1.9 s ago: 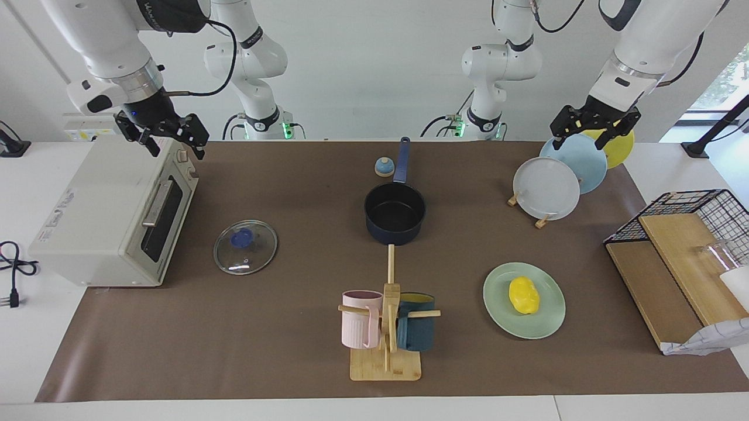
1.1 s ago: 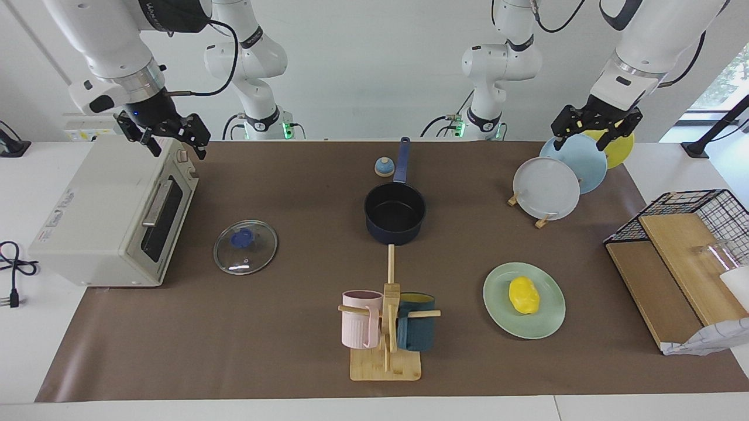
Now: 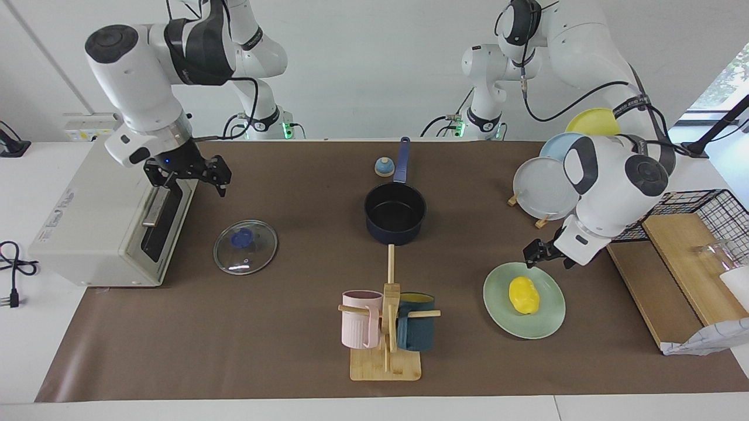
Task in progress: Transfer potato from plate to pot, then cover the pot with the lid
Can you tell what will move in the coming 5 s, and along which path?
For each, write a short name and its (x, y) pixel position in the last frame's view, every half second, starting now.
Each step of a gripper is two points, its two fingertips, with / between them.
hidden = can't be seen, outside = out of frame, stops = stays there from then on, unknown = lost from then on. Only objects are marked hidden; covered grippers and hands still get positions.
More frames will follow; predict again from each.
yellow potato: (524, 295) (524, 295) (524, 295) (524, 296) (522, 291) (471, 225) (415, 200) (395, 199) (392, 202) (390, 205) (391, 209)
glass lid with blue knob: (246, 247) (246, 247) (246, 247) (246, 247) (246, 247) (246, 247) (246, 247) (246, 244) (249, 242) (259, 239) (271, 236)
robot's left gripper: (529, 274)/(564, 274) (511, 292)/(545, 293) (512, 296)/(546, 296) (510, 297)/(540, 298) (516, 296)/(539, 295) (460, 227)/(483, 222) (386, 201)/(408, 199) (381, 204)/(402, 202) (378, 209)/(398, 207) (376, 211)/(396, 209) (376, 212)/(402, 210)
robot's right gripper: (190, 213)/(230, 211) (213, 242)/(249, 238) (220, 241)/(253, 236) (224, 242)/(257, 237) (225, 244)/(258, 239) (227, 244)/(259, 239) (231, 245)/(254, 241) (231, 242)/(254, 238) (233, 241)/(257, 236) (243, 237)/(267, 232) (254, 235)/(278, 231)

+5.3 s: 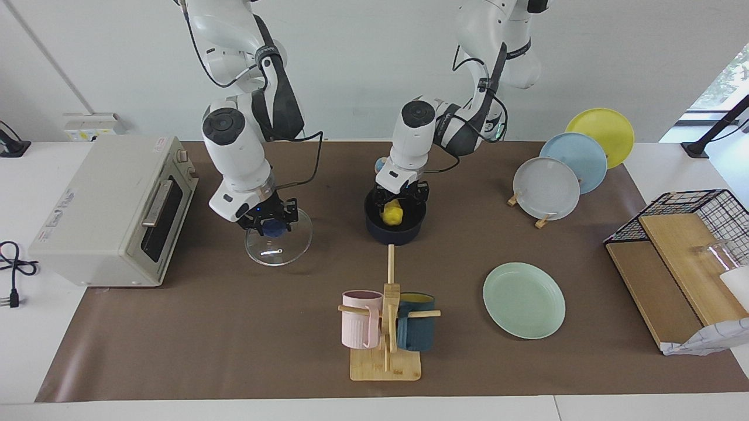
glass lid with blue knob: (279, 235) (306, 228) (354, 210) (395, 195) (395, 200) (394, 201) stops
robot's left gripper: (381, 212)/(409, 210) (425, 192)/(458, 188) (530, 163)/(568, 163) (545, 151)/(583, 152) (550, 142)/(590, 142) (547, 150)/(587, 149) (548, 148)/(588, 148) (550, 147)/(590, 146) stops
robot's right gripper: (263, 233)/(288, 230) (288, 226)/(312, 224) (366, 194)/(391, 193) (383, 188)/(407, 188) (383, 196)/(405, 196) (383, 198)/(406, 197) (384, 199)/(407, 199) (385, 201)/(407, 201) (385, 202)/(407, 201) (357, 199)/(392, 200) (255, 198)/(296, 199)

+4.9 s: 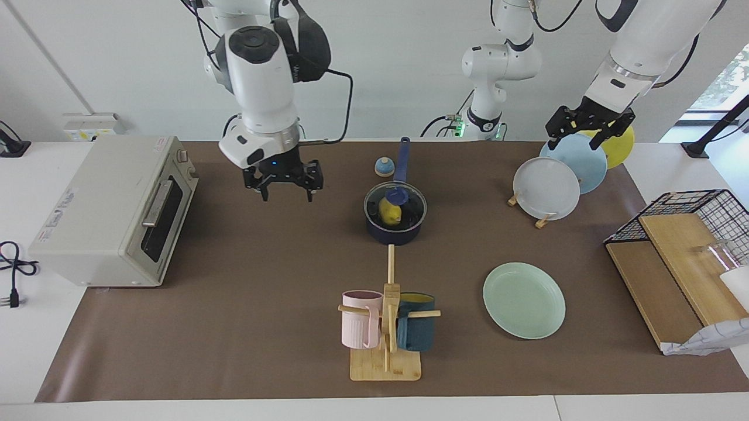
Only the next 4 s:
robot's left gripper: (555, 147)/(594, 146) (557, 140)/(597, 139) (560, 126)/(600, 125) (554, 138)/(593, 137) stops
robot's right gripper: (269, 198)/(310, 199) (191, 188)/(234, 189) (165, 172)/(208, 174) (156, 162)/(198, 165) (156, 158)/(198, 160) (164, 156)/(205, 158) stops

